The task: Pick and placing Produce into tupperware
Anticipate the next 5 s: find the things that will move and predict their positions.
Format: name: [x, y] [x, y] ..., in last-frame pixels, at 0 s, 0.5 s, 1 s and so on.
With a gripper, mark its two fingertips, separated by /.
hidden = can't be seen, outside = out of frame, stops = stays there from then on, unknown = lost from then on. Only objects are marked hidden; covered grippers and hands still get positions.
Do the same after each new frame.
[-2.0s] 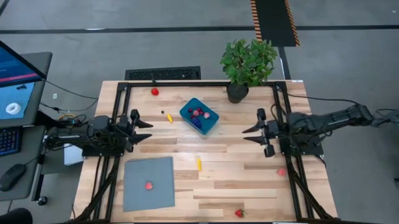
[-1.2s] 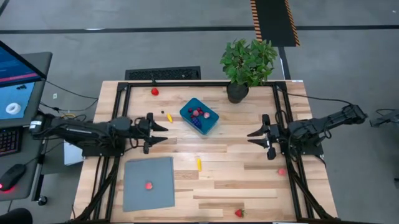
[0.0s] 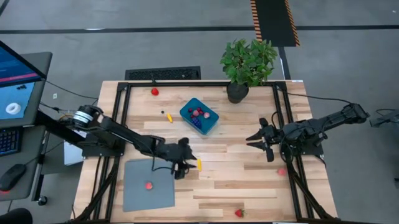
yellow toy banana: [199, 164] [199, 164] [199, 164] [199, 165] [199, 164] [199, 165] [199, 164] [199, 164] [198, 154] [186, 141] [160, 123]
robot's left gripper: [197, 159]/[196, 166] [199, 157]/[198, 164] [197, 158]/[196, 165] [199, 158]/[196, 166] [201, 160]/[196, 166] [202, 161]/[198, 166] [200, 163]/[197, 168] [199, 164]/[198, 164] [204, 153]/[203, 156] [187, 140]/[187, 142] [163, 126]/[163, 128]

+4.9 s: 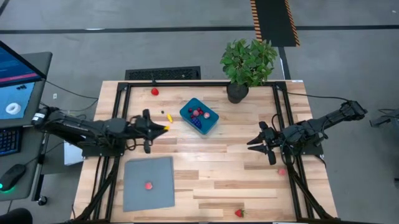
yellow toy banana: [165, 128] [147, 110] [142, 110] [141, 108] [142, 106] [146, 105] [163, 105] [181, 105] [195, 107] hidden [195, 117]
robot's left gripper: [168, 128]/[168, 130] [149, 112]/[150, 113] [142, 108]/[142, 109] [147, 112]/[148, 114] [144, 108]/[145, 109] [148, 106]/[149, 107] [163, 110]/[164, 111] [181, 106]/[182, 107] [195, 108]/[195, 109] [199, 109]/[200, 114] [195, 125]/[194, 131]
robot's right gripper: [248, 148]/[247, 144] [248, 147]/[247, 143] [248, 147]/[247, 143] [248, 147]/[247, 143] [248, 146]/[247, 142] [248, 146]/[247, 142] [247, 143]/[246, 139] [247, 143]/[246, 139] [247, 143]/[246, 139] [245, 145]/[245, 140] [251, 163]/[249, 158]

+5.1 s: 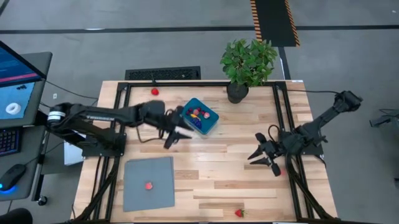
red toy strawberry: [240, 213] [240, 213] [240, 213] [240, 213] [240, 213] [240, 213] [240, 213] [239, 215] [230, 209] [219, 184] [226, 158]
robot's left gripper: [194, 130]/[192, 137] [180, 150]/[178, 157] [174, 160]/[172, 168] [173, 157]/[171, 164] [173, 157]/[171, 164] [172, 160]/[170, 167] [169, 165]/[167, 173] [170, 162]/[168, 170] [170, 160]/[169, 168] [169, 160]/[167, 168] [165, 150]/[164, 158]
robot's right gripper: [250, 163]/[248, 159] [247, 169]/[245, 164] [241, 170]/[239, 166] [241, 193]/[239, 186] [245, 211]/[244, 202] [245, 216]/[244, 207] [246, 217]/[246, 208] [246, 215]/[246, 212] [238, 209]/[238, 209] [224, 184]/[224, 184] [232, 158]/[232, 158]

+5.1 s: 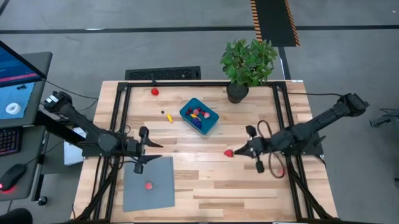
red toy strawberry: [229, 153] [239, 136] [243, 125] [241, 117] [238, 115] [234, 113] [229, 113] [219, 116] [207, 115] [198, 112] [198, 113]
robot's left gripper: [163, 147]/[163, 155] [154, 136]/[154, 143] [148, 127]/[149, 133] [147, 119]/[149, 125] [154, 121]/[155, 127] [155, 118]/[157, 123] stops
robot's right gripper: [234, 154]/[234, 154] [246, 137]/[246, 137] [247, 125]/[247, 125] [243, 119]/[243, 119] [238, 119]/[238, 119] [234, 121]/[234, 120] [236, 112]/[236, 112] [225, 120]/[225, 119] [213, 116]/[213, 116] [205, 114]/[205, 114] [206, 116]/[206, 115]

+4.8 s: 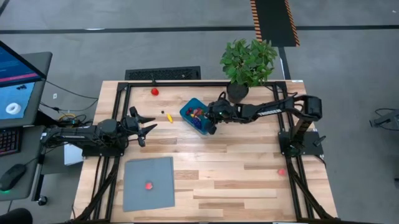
robot's right gripper: [205, 115]/[206, 115] [204, 118]/[205, 116] [202, 126]/[203, 119] [226, 146]/[226, 140] [251, 161]/[252, 155] [271, 167]/[275, 158] [279, 174]/[284, 166] [279, 175]/[285, 167] [280, 175]/[286, 167] [280, 176]/[286, 169] [281, 178]/[287, 171]

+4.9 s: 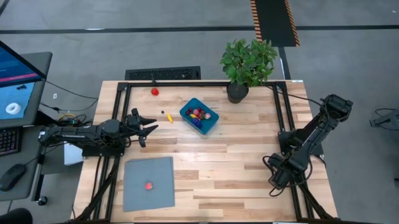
pink toy peach: hidden hidden hidden [240, 172] [220, 160] [214, 147] [238, 131] [264, 127] [262, 125] [254, 123] [250, 124]
robot's right gripper: [281, 178]/[287, 171] [281, 176]/[285, 172] [275, 180]/[278, 177] [250, 176]/[251, 173] [220, 164]/[219, 160] [217, 150]/[216, 146] [238, 134]/[237, 130] [263, 130]/[262, 126] [260, 129]/[259, 126] [256, 125]/[254, 123] [251, 125]/[250, 124]

